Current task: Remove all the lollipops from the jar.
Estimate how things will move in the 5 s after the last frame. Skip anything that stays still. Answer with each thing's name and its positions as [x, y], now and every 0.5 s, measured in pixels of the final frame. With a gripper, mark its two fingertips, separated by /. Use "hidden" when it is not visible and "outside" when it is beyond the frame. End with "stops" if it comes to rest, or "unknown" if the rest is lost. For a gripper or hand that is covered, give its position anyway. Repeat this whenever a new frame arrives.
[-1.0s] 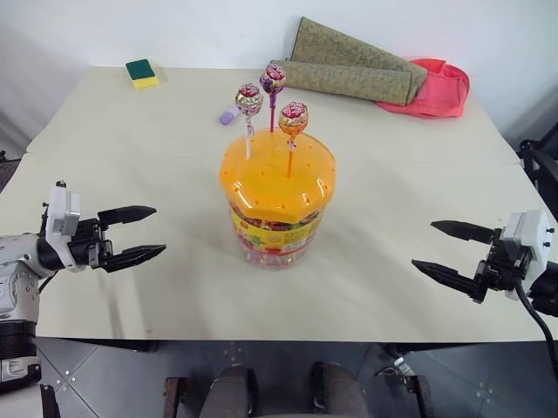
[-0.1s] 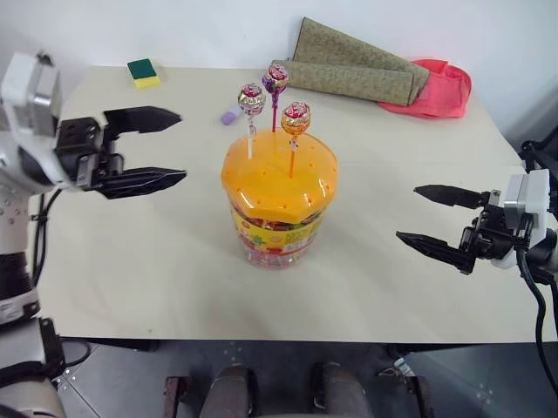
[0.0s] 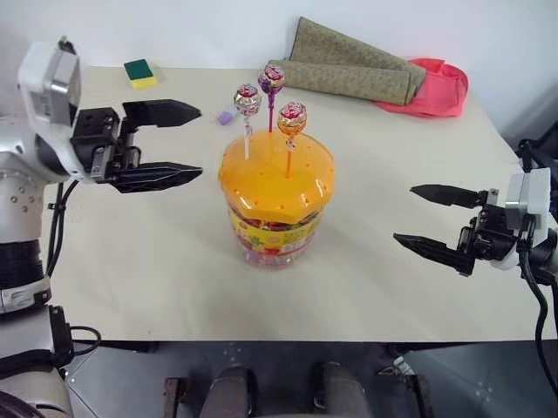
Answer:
white-stick lollipop: [249, 117] [249, 117] [245, 99] [185, 62] [127, 215] [120, 225] [123, 226] [125, 227] [120, 230] [116, 231] [115, 232]
orange lollipop: [293, 134] [293, 134] [290, 132] [279, 135] [284, 133] [284, 133] [284, 133] [284, 133] [276, 133] [273, 133] [324, 163]
purple lollipop: [273, 93] [273, 93] [275, 90] [263, 91] [272, 91] [272, 91] [272, 91] [272, 91] [263, 91] [259, 91] [256, 90]
left gripper: [201, 113]/[203, 170] [252, 104]/[255, 152] [261, 99]/[266, 107] [198, 65]/[202, 70] [134, 214]/[137, 218] [124, 218]/[129, 225] [143, 169]/[157, 183] [163, 114]/[167, 148] [167, 131]/[154, 184] [147, 145]/[139, 197] [143, 151]/[137, 202]
right gripper: [410, 189]/[392, 235] [413, 145]/[391, 198] [426, 142]/[400, 192] [429, 139]/[403, 189] [410, 165]/[391, 214] [410, 163]/[391, 212] [416, 142]/[395, 194] [385, 127]/[366, 185] [302, 132]/[294, 192] [271, 124]/[265, 158] [322, 156]/[317, 179]

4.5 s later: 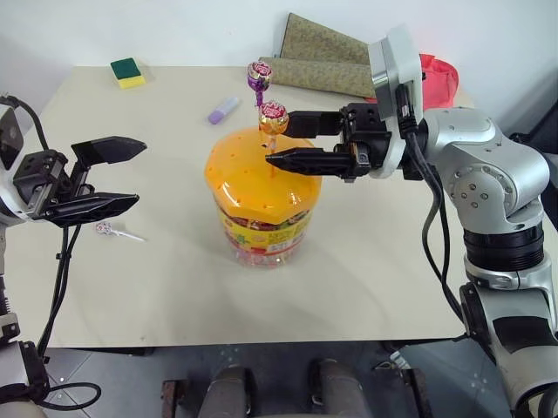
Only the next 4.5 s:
orange lollipop: [273, 133] [324, 163] [374, 194] [412, 218] [409, 220] [409, 220] [406, 218] stops
purple lollipop: [259, 91] [256, 90] [253, 90] [250, 90] [250, 90] [250, 90] [243, 90] [248, 22] [346, 77] [444, 202]
left gripper: [147, 145]/[139, 197] [143, 151]/[137, 202] [138, 157]/[135, 207] [133, 168]/[132, 216] [123, 165]/[122, 216] [118, 157]/[116, 210] [115, 164]/[114, 222] [122, 161]/[119, 222] [131, 165]/[128, 221] [140, 173]/[138, 221]
right gripper: [271, 124]/[265, 158] [322, 156]/[317, 179] [373, 189]/[368, 201] [414, 217]/[409, 220] [392, 176]/[371, 197] [299, 106]/[288, 142] [243, 75]/[232, 100] [246, 14]/[242, 18] [339, 74]/[335, 75] [428, 197]/[424, 200]

